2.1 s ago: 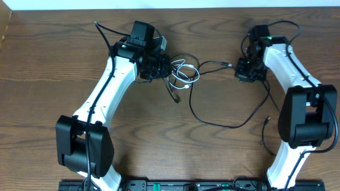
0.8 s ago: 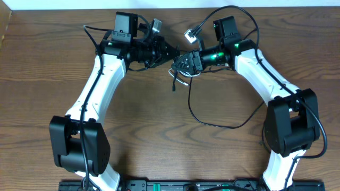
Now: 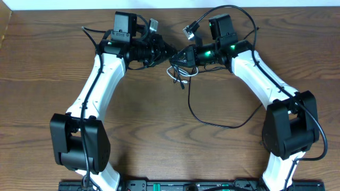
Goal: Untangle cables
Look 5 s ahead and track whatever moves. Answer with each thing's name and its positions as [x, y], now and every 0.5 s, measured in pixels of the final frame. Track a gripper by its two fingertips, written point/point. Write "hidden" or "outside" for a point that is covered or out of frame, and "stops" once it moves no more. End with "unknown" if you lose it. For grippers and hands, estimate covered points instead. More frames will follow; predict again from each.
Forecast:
robot's left gripper: [176, 53]/[176, 53] [165, 62]/[168, 60] [161, 61]/[173, 56] [168, 61]/[181, 56] [170, 57]/[183, 51] [174, 62]/[186, 56] [175, 64]/[187, 58] [159, 71]/[173, 67] [159, 68]/[173, 67] [167, 69]/[180, 71] [173, 72]/[185, 74]
robot's right gripper: [172, 61]/[172, 61] [180, 68]/[180, 68] [184, 71]/[184, 71] [184, 71]/[184, 71] [181, 77]/[181, 77] [182, 76]/[182, 76] stops

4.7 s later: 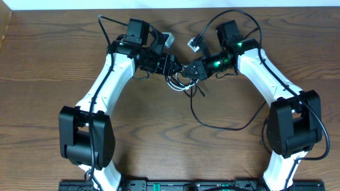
white cable: [182, 79] [182, 78] [181, 74] [183, 74] [184, 76] [184, 78] [184, 81] [187, 76] [170, 69] [140, 65] [140, 63]
long black cable: [224, 99] [224, 99] [224, 98] [224, 98] [225, 99] [227, 100] [228, 101] [229, 98] [218, 87] [199, 75] [197, 74]
shorter black cable: [246, 97] [246, 97] [246, 97] [247, 97] [249, 97] [251, 99] [254, 101] [254, 100] [240, 97] [219, 94] [217, 93]
robot's left gripper: [169, 66]/[182, 68] [175, 73]/[185, 75] [175, 62]/[176, 62] [173, 55]/[174, 55] [152, 52]/[156, 52] [168, 45]/[183, 47] [182, 52]/[196, 59] [189, 54]/[201, 60] [174, 29]/[175, 28] [145, 17]/[146, 17] [142, 17]/[143, 17]
robot's right gripper: [182, 74]/[182, 74] [181, 74]/[181, 74] [182, 77]/[182, 77] [194, 79]/[194, 79] [200, 72]/[200, 72] [202, 65]/[202, 65] [202, 65]/[202, 65] [199, 65]/[199, 65] [211, 61]/[211, 61] [223, 56]/[223, 56] [188, 61]/[200, 55]

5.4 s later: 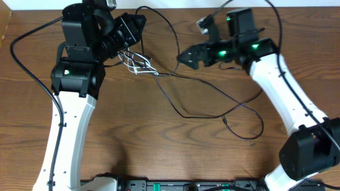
white cable: [137, 63] [155, 64] [147, 91] [151, 96] [160, 93] [170, 91] [170, 91] [171, 90] [171, 88] [166, 69] [162, 68]
long black cable: [197, 75] [203, 80] [212, 86] [215, 86] [220, 88] [225, 90] [225, 90] [225, 90] [225, 90] [222, 94] [220, 97]
shorter black cable: [216, 94] [224, 94] [227, 94] [229, 94] [235, 95] [241, 97] [241, 97] [241, 97] [241, 97] [238, 104] [235, 106]
robot's left gripper: [143, 19]/[144, 19] [141, 20]/[142, 19] [89, 17]/[89, 17] [113, 37]/[114, 37] [133, 70]/[140, 68] [153, 80]/[160, 79] [156, 86]/[165, 85] [160, 89]/[170, 89] [165, 78]/[166, 78] [159, 41]/[160, 41] [158, 17]/[159, 17]
robot's right gripper: [176, 57]/[192, 52] [193, 65]/[198, 66] [257, 65]/[257, 65] [252, 61]/[252, 61] [277, 65]/[280, 67] [272, 62]/[288, 72] [272, 63]/[289, 72] [269, 63]/[286, 72] [250, 61]/[265, 66] [207, 54]/[216, 53] [188, 60]/[198, 57]

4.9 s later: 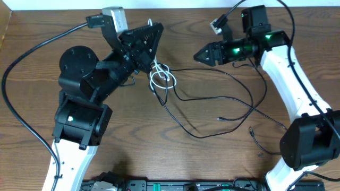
white cable: [160, 71] [166, 57] [157, 61] [152, 53] [154, 46] [151, 41] [151, 43] [160, 54] [169, 61] [172, 68] [175, 76]
long black cable: [219, 98] [221, 94] [219, 95] [218, 91] [220, 89] [224, 88] [228, 88] [234, 90] [241, 91] [236, 91] [231, 91]
shorter black cable: [235, 106] [237, 103] [234, 103] [234, 100] [236, 98] [240, 95] [246, 94] [252, 95] [257, 97] [252, 98] [248, 99]
robot's left gripper: [159, 23]/[160, 23] [151, 3]/[152, 2] [145, 3]/[145, 2] outside outside outside [96, 20]/[96, 19] [98, 46]/[99, 46] [108, 74]/[109, 73] [129, 65]/[145, 61] [147, 66]/[162, 64]
robot's right gripper: [193, 58]/[203, 56] [184, 60]/[193, 56] [180, 64]/[185, 57] [148, 73]/[161, 68] [171, 70]/[176, 70] [181, 69]/[185, 69] [189, 68]/[189, 68] [213, 67]/[213, 67] [215, 68]/[215, 68] [203, 74]/[208, 74] [205, 65]/[215, 63]

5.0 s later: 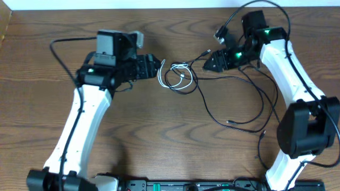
white cable: [175, 76] [175, 77] [175, 77] [176, 76] [175, 73] [174, 68] [169, 75] [171, 72] [174, 67] [174, 69] [169, 81]
long black cable: [231, 91] [231, 91] [231, 91] [231, 91] [227, 92] [223, 93] [221, 93] [221, 91] [222, 90] [221, 89] [218, 91]
shorter black cable: [248, 99] [248, 99] [248, 99] [248, 99] [247, 102] [246, 105] [244, 105] [245, 104] [246, 103] [245, 103] [243, 104]
robot's left gripper: [147, 66]/[162, 64] [166, 62]/[180, 64] [168, 61]/[180, 67] [170, 62]/[178, 66] [174, 57]/[175, 57] [166, 47]/[167, 47] [159, 44]/[160, 44] [164, 44]/[164, 44] [151, 30]/[152, 30] [142, 38]/[142, 38] [144, 42]/[145, 41]
robot's right gripper: [205, 65]/[215, 63] [214, 59]/[228, 59] [215, 59]/[230, 60] [215, 59]/[230, 60] [214, 59]/[230, 60] [190, 56]/[202, 53] [186, 59]/[196, 53] [172, 70]/[177, 62] [189, 53]/[189, 53] [189, 58]/[189, 58] [194, 56]/[200, 50]

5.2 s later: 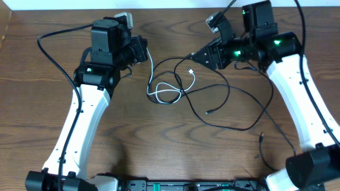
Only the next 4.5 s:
white cable: [166, 86] [164, 91] [165, 91] [167, 91] [169, 86] [169, 51] [161, 42] [153, 42] [144, 45] [139, 47]
robot's left gripper: [143, 42]/[146, 41] [132, 66]/[155, 63] [150, 76]/[168, 83] [159, 87]/[172, 94] [162, 96]/[163, 96] [157, 33]/[158, 33] [140, 4]/[141, 5] outside outside outside
robot's right gripper: [193, 58]/[202, 52] [194, 61]/[207, 55] [195, 62]/[209, 56] [195, 62]/[209, 56] [196, 63]/[210, 57] [191, 67]/[205, 59] [186, 67]/[201, 59] [184, 65]/[199, 56] [170, 83]/[182, 73] [182, 74]/[182, 74]

